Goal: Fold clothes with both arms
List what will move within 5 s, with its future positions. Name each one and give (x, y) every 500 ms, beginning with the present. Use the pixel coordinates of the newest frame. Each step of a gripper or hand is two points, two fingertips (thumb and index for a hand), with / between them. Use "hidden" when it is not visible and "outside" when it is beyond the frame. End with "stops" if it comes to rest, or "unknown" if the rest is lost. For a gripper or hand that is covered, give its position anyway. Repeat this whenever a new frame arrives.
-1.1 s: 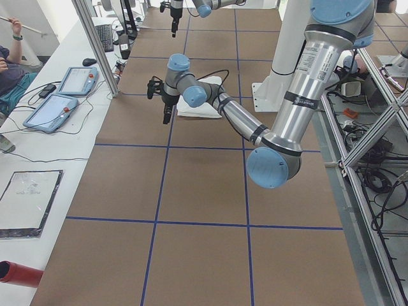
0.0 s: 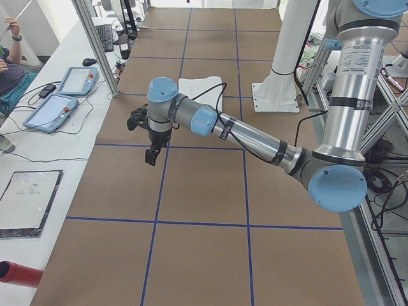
robot's left gripper: (153, 165)/(163, 148) (151, 189)/(160, 170) (157, 218)/(165, 197) (168, 226)/(176, 204) (170, 228)/(177, 206) (169, 227)/(177, 205) (169, 227)/(177, 205) (171, 228)/(178, 206) stops
robot's right gripper: (189, 4)/outside (194, 5)/outside (197, 4)/outside (198, 4)/outside (200, 5)/(201, 1) stops

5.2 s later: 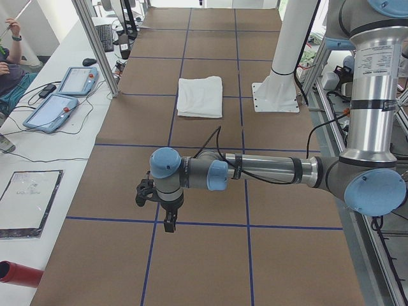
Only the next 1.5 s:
human hand on the left: (6, 64)/(10, 71) (15, 75)/(18, 80) (9, 69)/(13, 74) (4, 63)/(8, 69)

